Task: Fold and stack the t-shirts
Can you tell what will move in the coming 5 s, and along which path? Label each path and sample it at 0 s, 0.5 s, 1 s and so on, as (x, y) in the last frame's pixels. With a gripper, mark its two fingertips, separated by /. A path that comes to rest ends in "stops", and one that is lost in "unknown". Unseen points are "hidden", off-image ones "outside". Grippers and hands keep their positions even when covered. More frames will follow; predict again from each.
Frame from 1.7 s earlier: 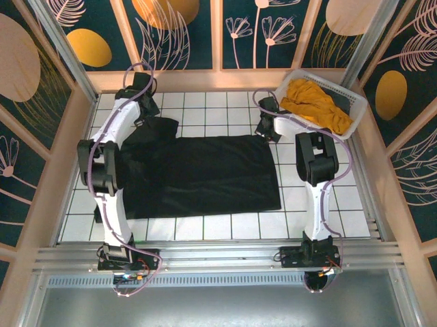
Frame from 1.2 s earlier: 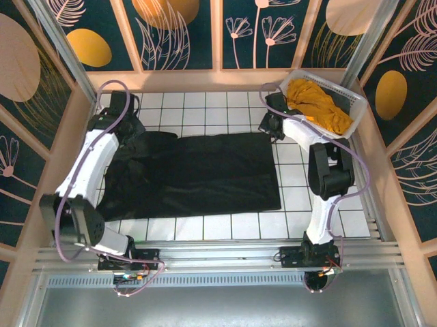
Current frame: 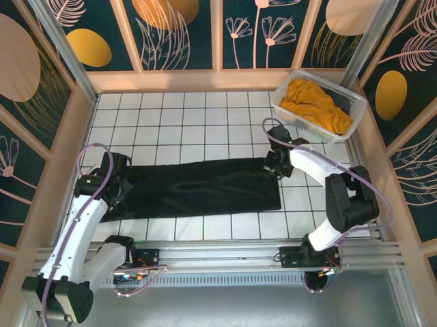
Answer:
black t-shirt: (188, 190) (187, 191) (187, 191) (188, 177) (190, 165) (191, 159) stops
robot's left gripper: (115, 193)/(115, 193) (108, 194)/(108, 193) (112, 193)/(120, 185) (119, 183)/(124, 177) (116, 151)/(122, 143) (148, 157)/(158, 151) (158, 159)/(163, 156) (164, 170)/(164, 170) (162, 173)/(162, 172) (158, 161)/(158, 161) (155, 170)/(163, 165)
robot's right gripper: (274, 170)/(274, 170) (278, 170)/(278, 170) (272, 169)/(279, 172) (263, 170)/(265, 171) (259, 134)/(265, 136) (229, 138)/(237, 141) (229, 141)/(237, 145) (229, 142)/(236, 145) (241, 148)/(249, 152) (267, 146)/(274, 152) (271, 148)/(272, 150)

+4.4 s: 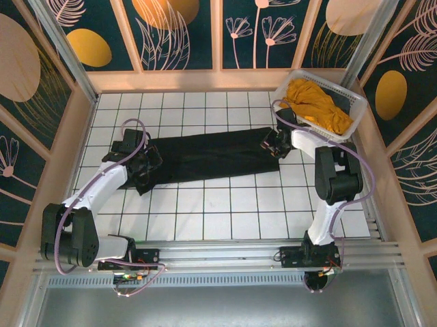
robot's left gripper: (158, 161)/(158, 161) (156, 169)/(162, 165) (164, 178)/(176, 175) (167, 174)/(169, 174) (157, 160)/(158, 160) (159, 176)/(159, 176) (159, 168)/(166, 166) (175, 155)/(180, 153) (142, 155)/(151, 149) (133, 175)/(140, 170) (138, 173)/(138, 173)
robot's right gripper: (265, 146)/(272, 152) (270, 147)/(274, 151) (271, 147)/(271, 147) (271, 142)/(271, 142) (271, 128)/(271, 128) (273, 150)/(273, 150) (272, 140)/(274, 142) (256, 145)/(257, 146) (255, 142)/(261, 145) stops

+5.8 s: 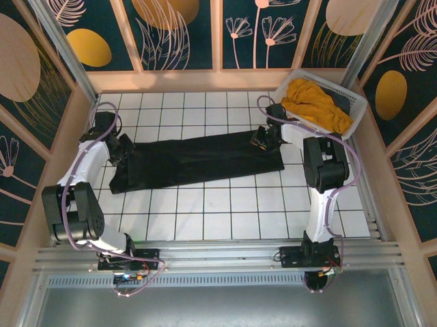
black t-shirt: (196, 161) (196, 161) (196, 161) (199, 160) (210, 156) (210, 160) (210, 160) (210, 161) (211, 159) (211, 152) (211, 141)
robot's left gripper: (127, 153)/(127, 152) (127, 157)/(127, 157) (114, 153)/(123, 148) (150, 161)/(155, 157) (174, 120)/(178, 116) (214, 113)/(221, 107) (187, 143)/(195, 139) (176, 222)/(187, 219) (187, 222)/(188, 222) (187, 182)/(188, 182) (189, 150)/(189, 150)
robot's right gripper: (254, 143)/(261, 146) (254, 143)/(260, 146) (255, 141)/(262, 144) (261, 138)/(263, 138) (255, 181)/(255, 181) (218, 197)/(224, 198) (237, 206)/(246, 207) (234, 219)/(241, 219) (232, 220)/(232, 220) (234, 184)/(234, 184) (232, 146)/(232, 146)

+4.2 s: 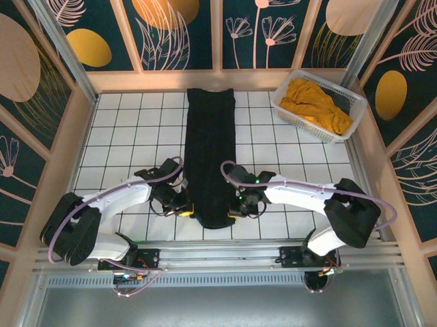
black t-shirt: (211, 158) (211, 148) (210, 137) (210, 135) (211, 137) (212, 145) (213, 146) (212, 135) (215, 128) stops
robot's left gripper: (191, 213)/(191, 213) (189, 163)/(189, 163) (188, 147)/(191, 145) (176, 165)/(185, 157) (183, 178)/(189, 172) (188, 174)/(188, 174) (184, 181)/(184, 181) (186, 129)/(186, 129) (191, 108)/(196, 100) (197, 144)/(203, 134) (218, 149)/(221, 140)
robot's right gripper: (233, 214)/(233, 214) (232, 162)/(232, 162) (231, 143)/(233, 144) (236, 147)/(249, 153) (230, 170)/(240, 177) (233, 172)/(233, 172) (235, 186)/(235, 186) (234, 131)/(234, 131) (237, 104)/(247, 114) (248, 111)/(260, 121) (251, 136)/(263, 146)

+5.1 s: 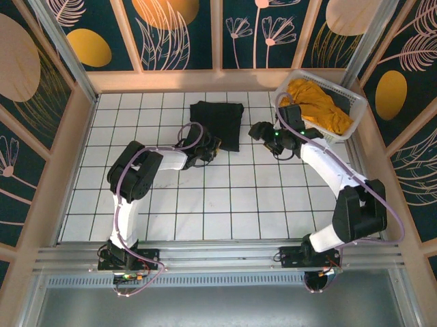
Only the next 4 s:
black t-shirt: (216, 127) (164, 123) (136, 122) (128, 122) (126, 118) stops
robot's left gripper: (217, 146)/(218, 143) (153, 132)/(153, 132) (123, 148)/(123, 148) (131, 137)/(131, 137) (124, 134)/(125, 124) (105, 139)/(114, 117) (100, 170)/(120, 156) (104, 160)/(126, 150) (111, 153)/(134, 146)
robot's right gripper: (252, 134)/(264, 144) (250, 134)/(262, 143) (243, 138)/(255, 146) (240, 141)/(252, 149) (234, 133)/(248, 143) (290, 113)/(306, 128) (299, 160)/(322, 169) (300, 151)/(323, 157) (298, 146)/(321, 151)

